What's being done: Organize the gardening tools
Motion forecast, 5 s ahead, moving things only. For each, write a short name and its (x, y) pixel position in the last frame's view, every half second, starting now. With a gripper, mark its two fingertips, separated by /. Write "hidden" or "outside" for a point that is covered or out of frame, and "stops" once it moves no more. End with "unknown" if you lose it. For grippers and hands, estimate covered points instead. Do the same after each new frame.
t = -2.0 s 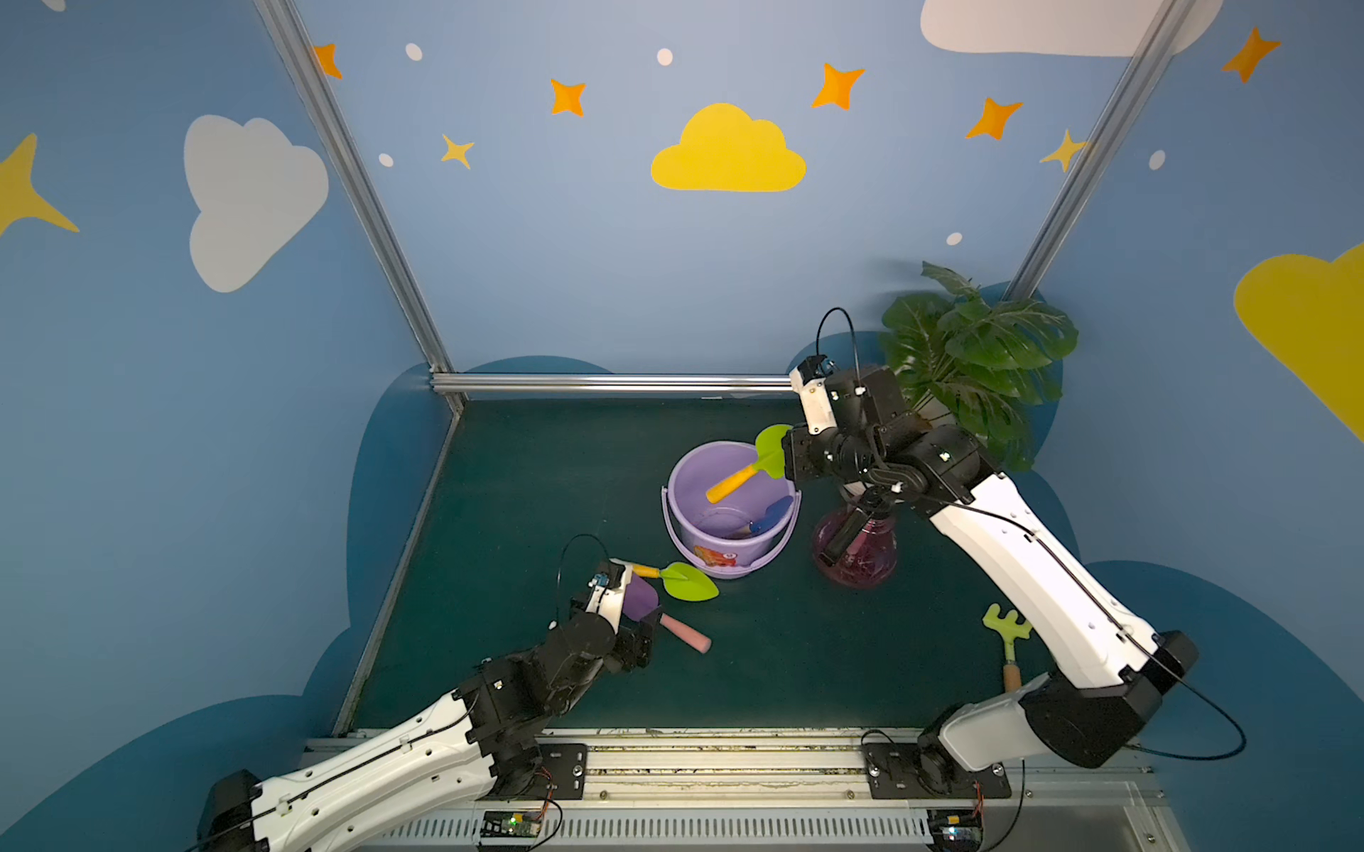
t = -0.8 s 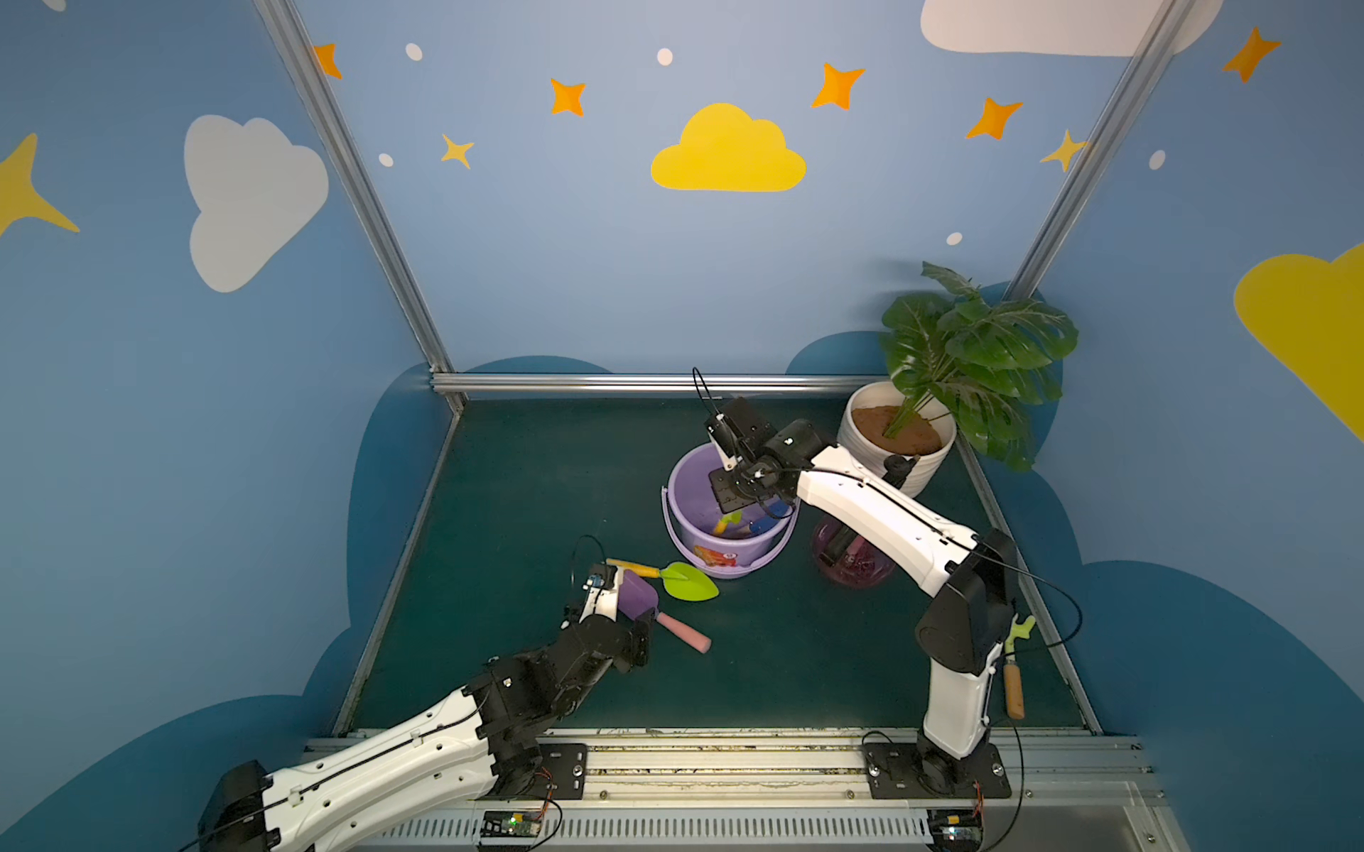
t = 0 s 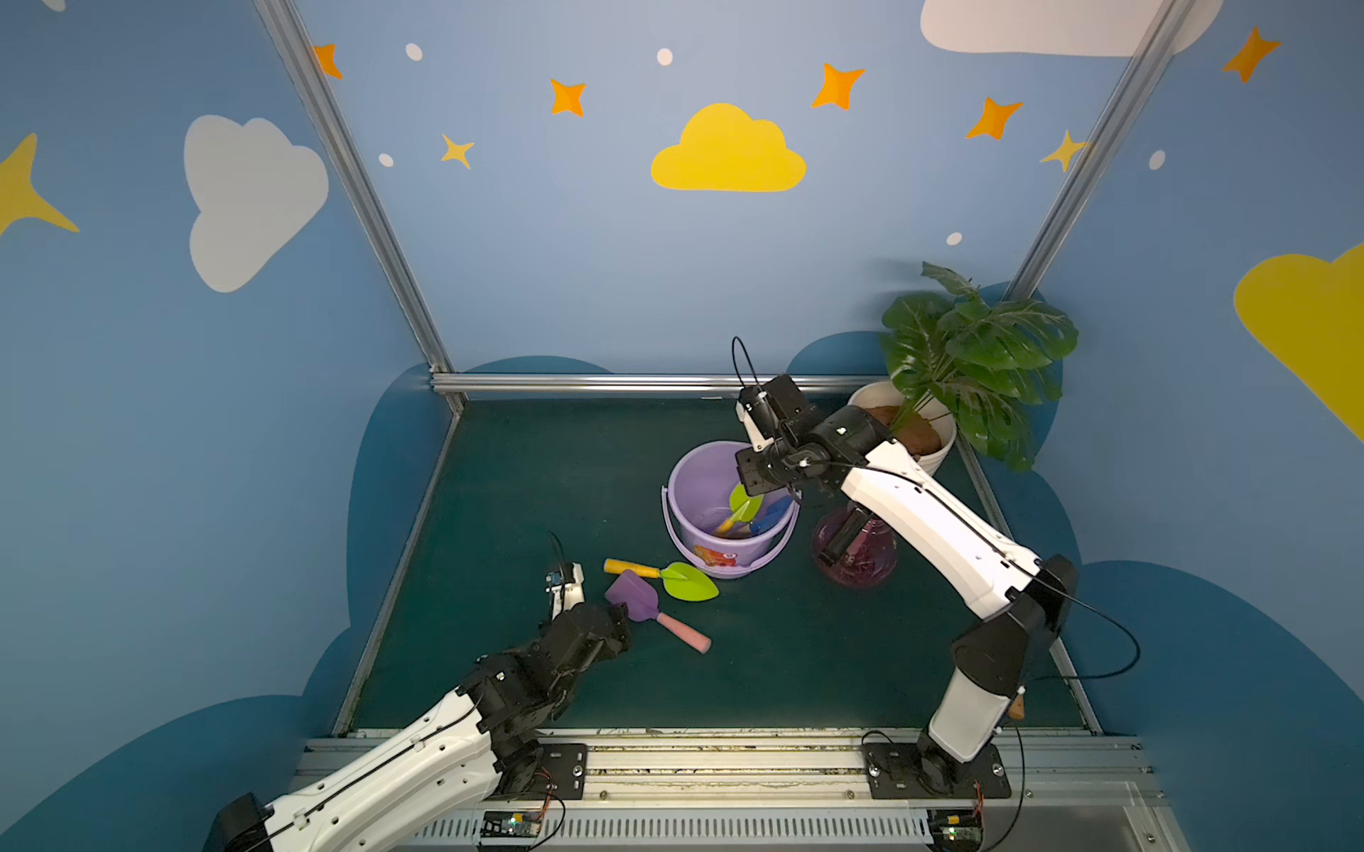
left gripper: (610, 620)/(627, 633) (593, 620)/(612, 637) (596, 607)/(612, 626) (607, 596)/(620, 614) (611, 593)/(624, 608) (615, 590)/(623, 602) (602, 580)/(608, 590) (611, 557)/(615, 564) (631, 555)/(635, 561) stops
right gripper: (742, 473)/(754, 492) (750, 479)/(763, 503) (750, 479)/(763, 503) (750, 479)/(763, 503) (750, 479)/(763, 503) (750, 479)/(763, 503) (738, 486)/(756, 510) (710, 515)/(734, 532) (676, 544)/(698, 557) (659, 552)/(677, 562) (660, 553)/(671, 561)

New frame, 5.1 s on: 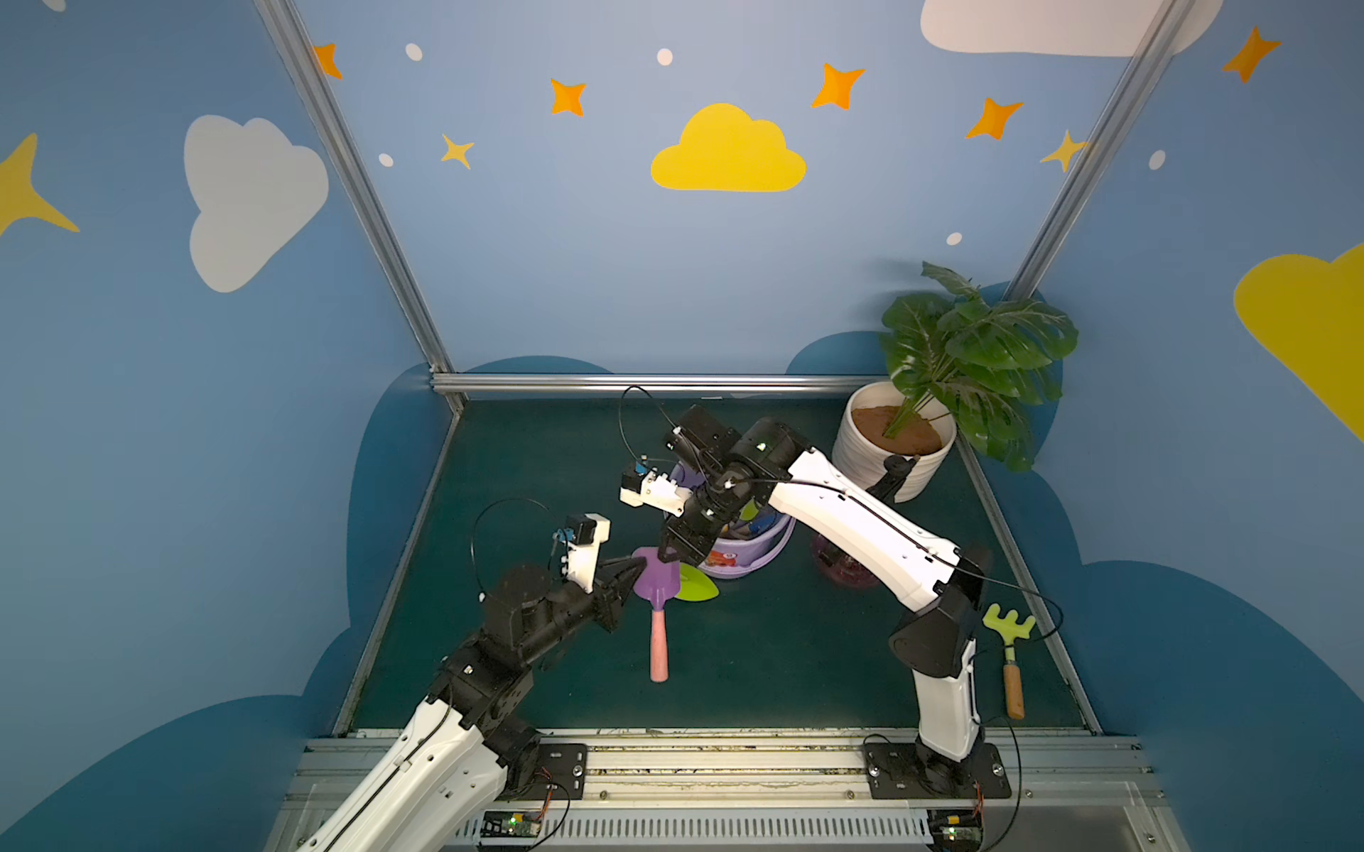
purple shovel with pink handle: (659, 601) (697, 541) (736, 481) (755, 450) (729, 480) (723, 493) (727, 499) stops
left gripper: (641, 558)/(646, 564) (633, 553)/(646, 564) (625, 548)/(646, 564) (621, 545)/(648, 564) (622, 546)/(650, 564) (622, 550)/(649, 564) (621, 558)/(647, 572) (627, 558)/(653, 570) (629, 564)/(651, 586) stops
right gripper: (661, 554)/(669, 560) (710, 505)/(717, 513) (759, 455)/(764, 465) (779, 432)/(784, 442) (739, 458)/(743, 468) (725, 475)/(734, 485) (722, 473)/(740, 490) (753, 461)/(768, 489) (781, 482)/(796, 512) (785, 488)/(799, 518) (790, 493)/(803, 523)

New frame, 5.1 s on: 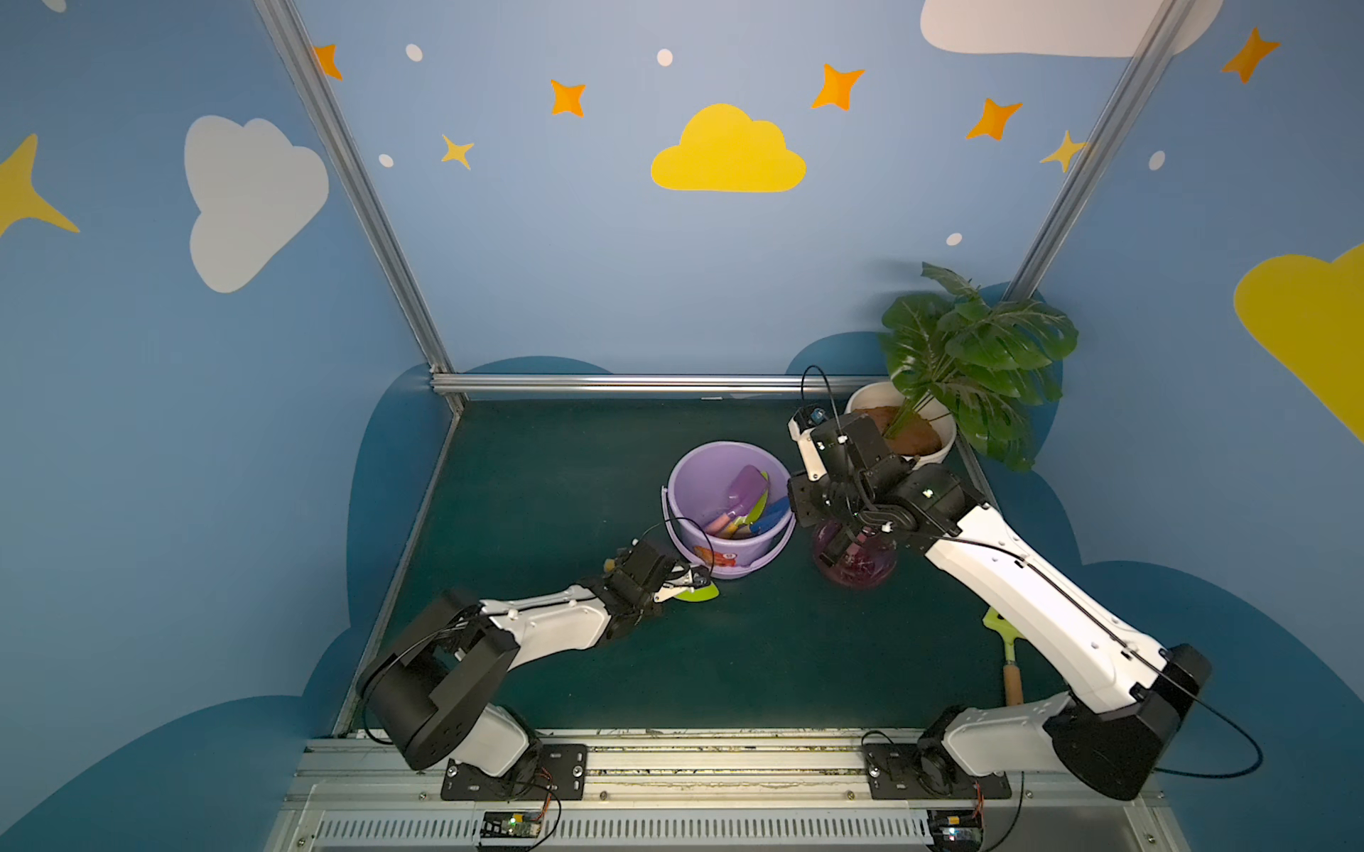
green trowel with yellow handle: (669, 579) (667, 577) (665, 575) (681, 574) (695, 576) (696, 584) (696, 570) (699, 570) (703, 585) (706, 595) (709, 596)
left gripper: (654, 564)/(656, 592) (658, 567)/(660, 588) (661, 569)/(663, 584) (670, 570)/(672, 582) (677, 574)/(680, 585) (676, 582)/(680, 593) (683, 571)/(686, 580) (693, 574)/(696, 582) (700, 589)/(701, 597) (703, 600)/(704, 608) (702, 599)/(705, 613)
right gripper: (791, 494)/(804, 524) (791, 494)/(804, 524) (791, 494)/(804, 524) (788, 495)/(808, 533) (784, 496)/(811, 542) (774, 501)/(810, 546) (760, 517)/(795, 551) (754, 521)/(764, 556) (744, 532)/(740, 560) (728, 551)/(726, 561) (723, 547)/(724, 556)

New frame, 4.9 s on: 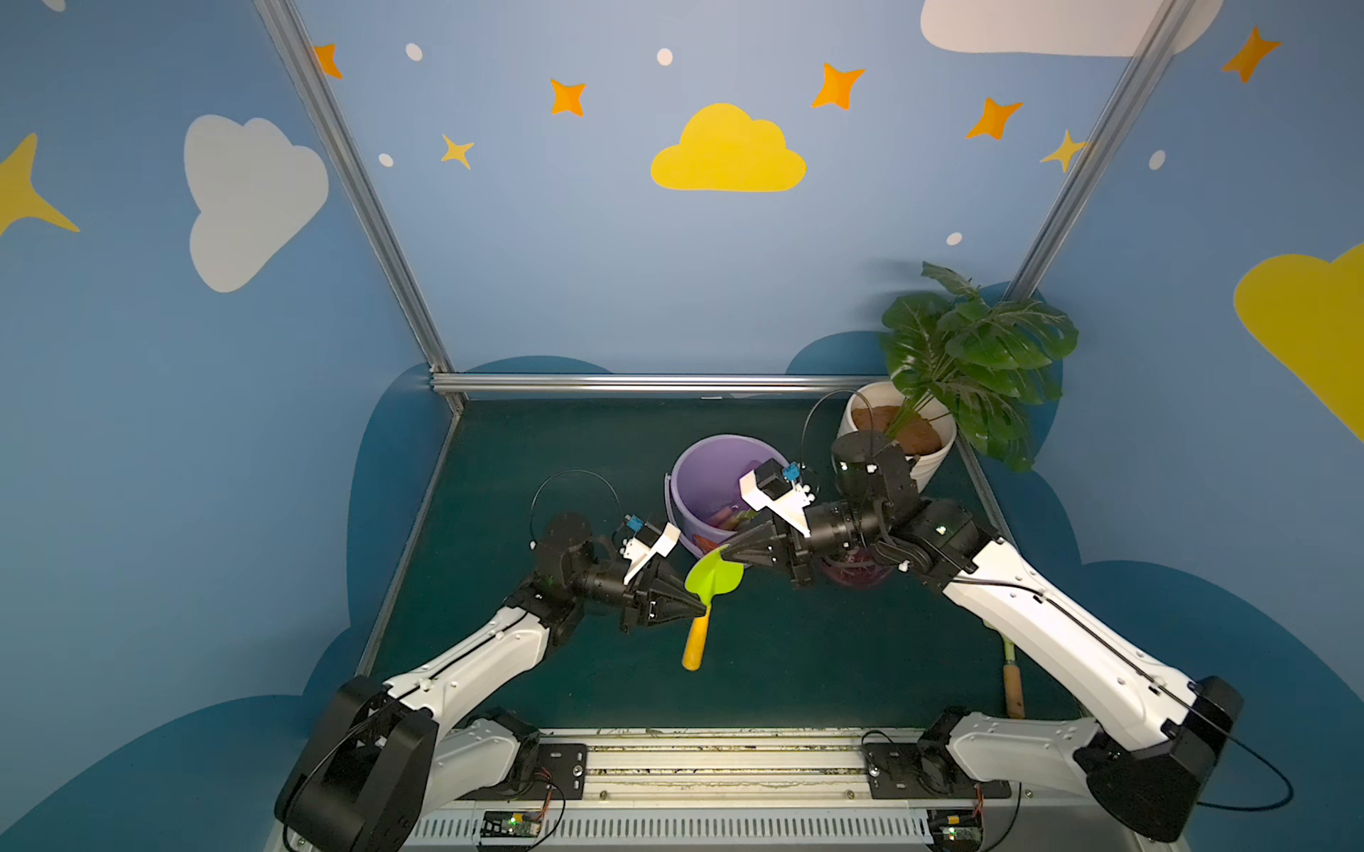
green trowel with yellow handle: (708, 599) (713, 588) (738, 506) (742, 475) (733, 488) hidden (729, 501) (732, 493) stops
left gripper: (703, 605)/(705, 613) (696, 575)/(702, 610) (671, 552)/(689, 592) (651, 541)/(679, 579) (643, 537)/(674, 574) (636, 538)/(672, 571) (627, 541)/(668, 569) (613, 541)/(658, 564) (598, 540)/(647, 554) (592, 538)/(639, 551) (585, 537)/(632, 548)
right gripper: (723, 550)/(723, 558) (726, 537)/(728, 546) (757, 466)/(760, 475) (755, 451)/(759, 461) (730, 472)/(736, 481) (714, 492)/(722, 501) (707, 493)/(724, 512) (745, 466)/(760, 495) (836, 447)/(844, 488) (891, 481)/(901, 510) (909, 529)/(932, 518)

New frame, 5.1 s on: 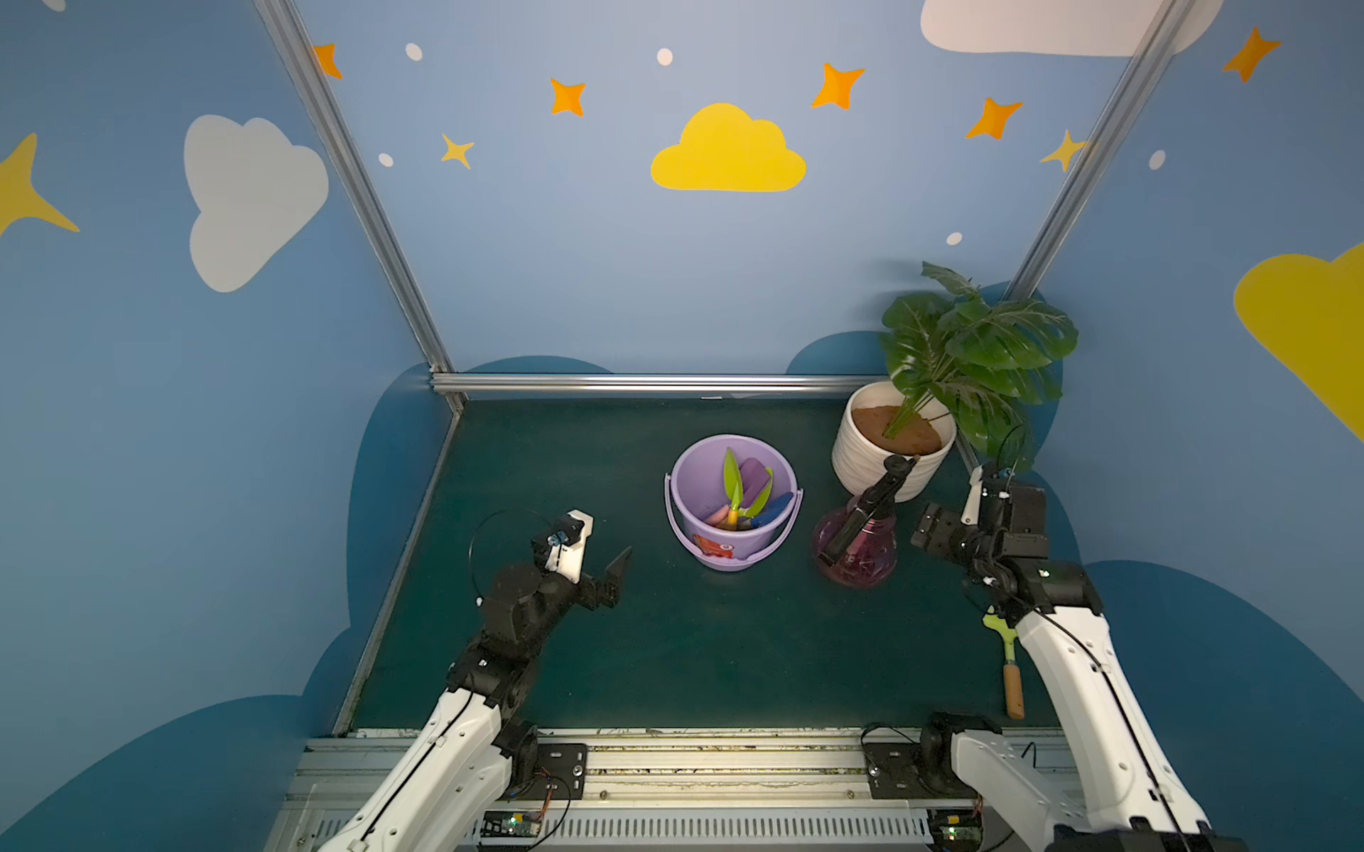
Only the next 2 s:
pink spray bottle: (859, 535) (859, 535) (857, 532) (827, 524) (827, 524)
left gripper: (584, 537)/(631, 547) (563, 535)/(610, 541) (550, 532)/(597, 535) stops
right gripper: (912, 539)/(938, 520) (904, 535)/(944, 522) (899, 524)/(944, 520) (865, 532)/(914, 524) (867, 528)/(914, 522)

